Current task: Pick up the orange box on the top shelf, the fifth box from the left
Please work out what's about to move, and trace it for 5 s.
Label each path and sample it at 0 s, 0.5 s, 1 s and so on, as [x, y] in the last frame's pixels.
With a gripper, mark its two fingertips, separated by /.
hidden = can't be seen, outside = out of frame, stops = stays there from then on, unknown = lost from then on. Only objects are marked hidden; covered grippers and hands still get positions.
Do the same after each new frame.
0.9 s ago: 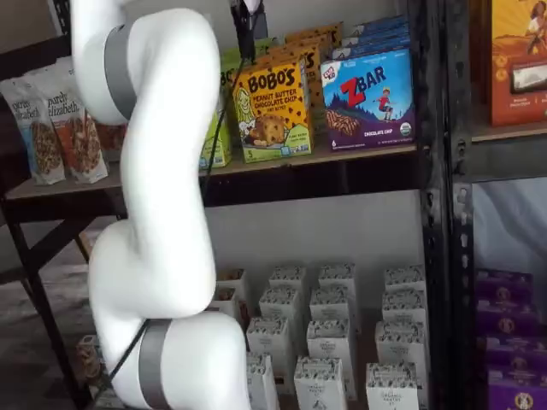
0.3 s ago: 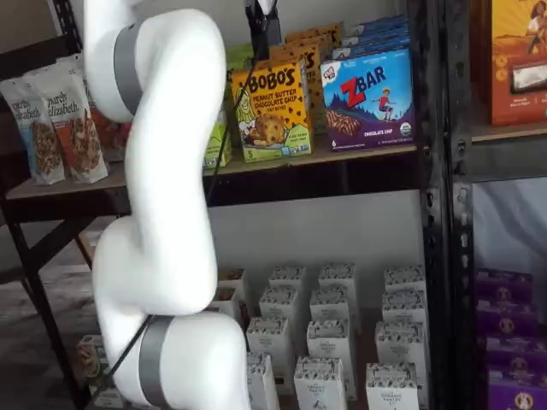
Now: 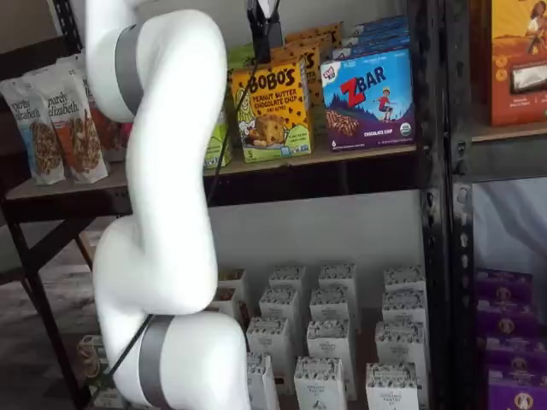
gripper: [265, 59]/[276, 45] [265, 68]/[276, 54] [266, 77]/[277, 64] [267, 81]/[278, 68] [270, 86]/[281, 72] [271, 89]/[281, 75] [270, 92]/[281, 79] [272, 91]/[279, 83] [274, 92]/[279, 84] [273, 93]/[278, 86] [271, 92]/[275, 87]

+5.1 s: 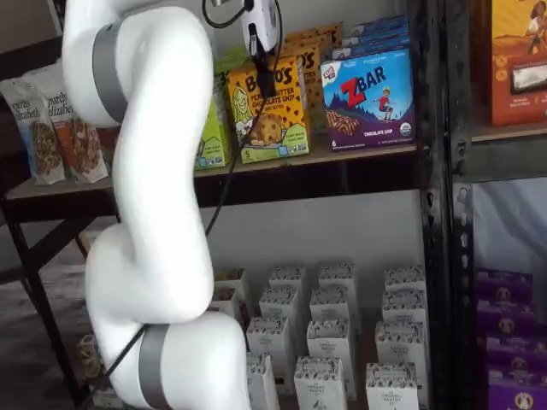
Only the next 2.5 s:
orange Bobo's peanut butter chocolate chip box: [270, 109] [268, 108] [258, 102] [250, 98] [242, 100] [235, 112]
gripper: [270, 92]/[275, 86] [268, 89]/[273, 83] [260, 85]/[265, 79] [249, 77]/[254, 71] [245, 76]/[252, 70] [234, 88]/[242, 83]

